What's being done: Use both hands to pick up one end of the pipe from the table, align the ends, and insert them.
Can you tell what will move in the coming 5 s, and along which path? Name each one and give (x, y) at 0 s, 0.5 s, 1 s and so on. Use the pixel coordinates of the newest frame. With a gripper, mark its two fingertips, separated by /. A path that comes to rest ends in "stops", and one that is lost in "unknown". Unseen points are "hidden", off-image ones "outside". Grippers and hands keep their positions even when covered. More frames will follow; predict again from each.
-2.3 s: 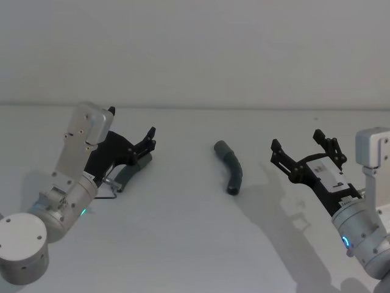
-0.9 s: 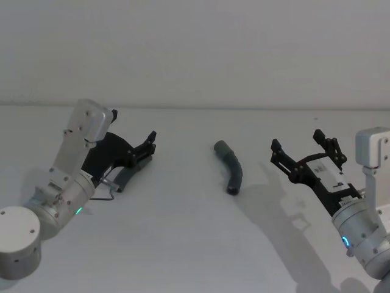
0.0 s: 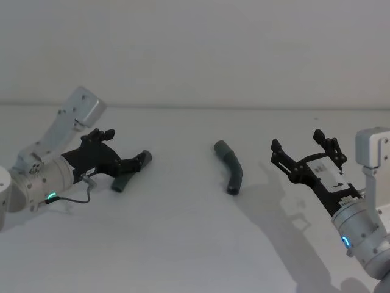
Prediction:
robot's left gripper: (115, 130)/(144, 154) (115, 136)/(143, 157) (114, 140)/(142, 160) (117, 144)/(144, 164) (119, 147)/(146, 166) (123, 148)/(150, 166) (128, 151)/(148, 165) (133, 155)/(143, 162) stops
robot's right gripper: (275, 142)/(316, 132) (275, 142)/(316, 132) (275, 142)/(316, 132) (275, 142)/(316, 132) (275, 142)/(316, 132) (275, 142)/(316, 132) (275, 142)/(316, 132) (275, 142)/(316, 132) (275, 143)/(315, 132) (258, 159)/(296, 143) (244, 168)/(278, 152)

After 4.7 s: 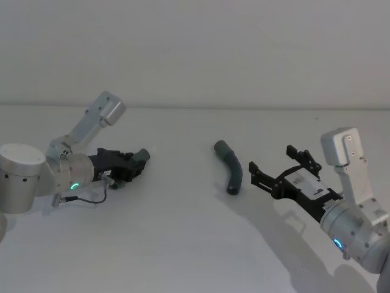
gray hose with white connector: (132, 166) (132, 166) (132, 166) (132, 166) (132, 166) (132, 166) (132, 166) (132, 166) (132, 166) (132, 164) (137, 155)
gray hose with wide socket: (231, 166) (231, 166) (231, 166) (231, 166) (231, 166) (231, 166) (231, 166) (230, 166) (225, 166) (224, 164) (225, 154)
robot's left gripper: (133, 155)/(143, 162) (133, 155)/(143, 162) (133, 155)/(143, 162) (133, 155)/(143, 162) (133, 155)/(143, 162) (133, 155)/(143, 162) (133, 155)/(143, 162) (133, 155)/(143, 162) (133, 155)/(143, 162) (133, 155)/(143, 162) (139, 146)/(149, 153)
robot's right gripper: (252, 165)/(287, 149) (239, 163)/(273, 148) (224, 161)/(257, 147) (216, 167)/(247, 151) (211, 167)/(242, 152) (209, 167)/(239, 153) (209, 169)/(238, 155) (212, 168)/(235, 157) (219, 165)/(229, 161) (220, 165)/(228, 161) (220, 156)/(229, 151)

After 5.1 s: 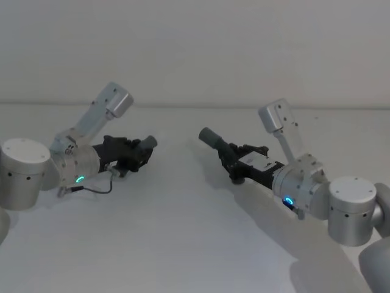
gray hose with white connector: (138, 153) (139, 134) (140, 133) (140, 142) (140, 154) (140, 167) (142, 173) (145, 176) (146, 177) (147, 178) (147, 174)
gray hose with wide socket: (225, 152) (224, 140) (225, 150) (228, 168) (229, 178) (229, 182) (228, 185) (226, 186) (225, 186) (225, 184) (223, 182)
robot's left gripper: (141, 141)/(150, 148) (143, 123)/(152, 131) (146, 120)/(154, 131) (148, 130)/(153, 143) (149, 147)/(150, 162) (149, 160)/(148, 175) (151, 166)/(149, 181) (156, 168)/(154, 184) (157, 169)/(156, 185) (157, 170)/(155, 185) (156, 165)/(155, 180)
robot's right gripper: (220, 152)/(229, 147) (221, 140)/(229, 134) (223, 151)/(229, 142) (227, 173)/(230, 162) (231, 185)/(233, 173) (230, 188)/(232, 176) (228, 188)/(230, 176) (225, 191)/(227, 179) (222, 190)/(224, 178) (220, 185)/(223, 173) (219, 184)/(221, 172)

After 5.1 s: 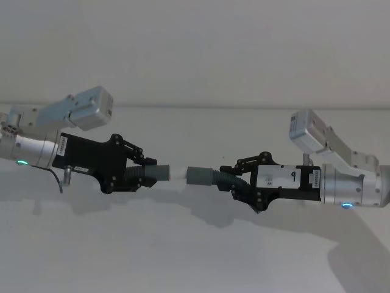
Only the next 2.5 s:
gray hose with white connector: (147, 173) (145, 169) (144, 166) (143, 163) (144, 165) (145, 167)
gray hose with wide socket: (223, 182) (222, 179) (220, 175) (219, 173) stops
robot's left gripper: (156, 164)/(155, 179) (156, 162)/(155, 177) (154, 158)/(153, 174) (152, 154)/(151, 169) (153, 155)/(153, 170) (155, 158)/(155, 174)
robot's right gripper: (218, 184)/(221, 172) (217, 181)/(219, 170) (214, 177)/(216, 166) (212, 173)/(215, 162) (210, 172)/(213, 162) (209, 170)/(212, 159)

